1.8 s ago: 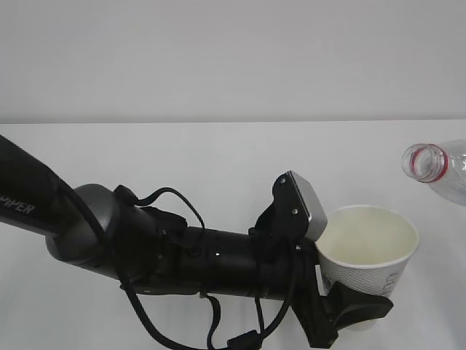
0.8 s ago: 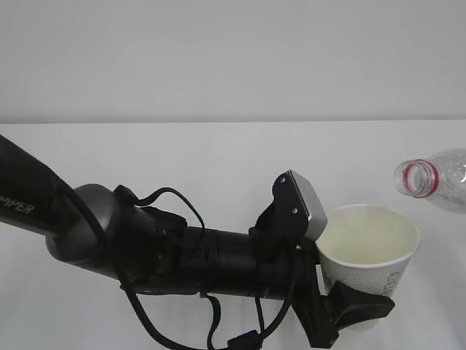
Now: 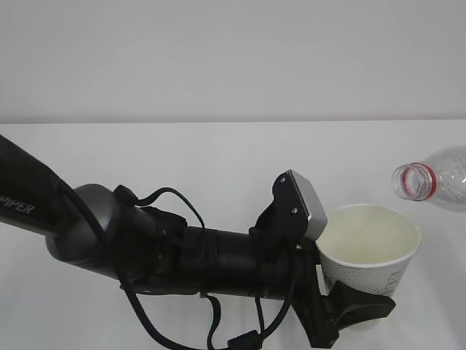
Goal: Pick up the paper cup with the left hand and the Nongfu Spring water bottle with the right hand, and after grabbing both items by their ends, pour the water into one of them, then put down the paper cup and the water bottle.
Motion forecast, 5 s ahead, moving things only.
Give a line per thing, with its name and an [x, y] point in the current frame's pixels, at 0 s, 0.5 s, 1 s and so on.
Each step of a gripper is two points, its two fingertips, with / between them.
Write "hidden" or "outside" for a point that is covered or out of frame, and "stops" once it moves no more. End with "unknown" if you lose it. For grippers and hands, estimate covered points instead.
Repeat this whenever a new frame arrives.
clear water bottle with red neck ring: [438, 179] [438, 176] [438, 174] stops

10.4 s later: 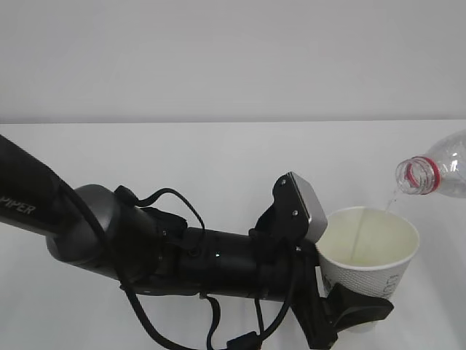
white paper cup: [366, 265] [366, 265] [369, 268] [374, 274] stops
robot's left gripper: [371, 272]/[395, 316] [371, 273]/[395, 316] [370, 273]/[394, 316] [378, 281]/[402, 327] stops

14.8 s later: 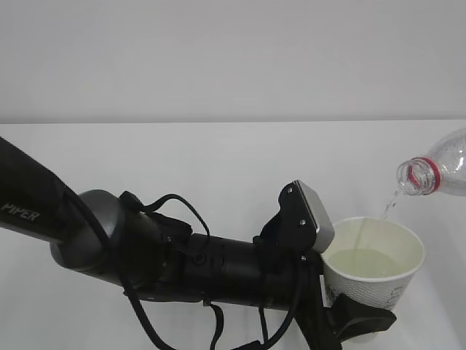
clear water bottle with red neck ring: [441, 166] [441, 166] [441, 166] [441, 165] [443, 161] [443, 155] [445, 144] [450, 121] [458, 96] hidden hidden

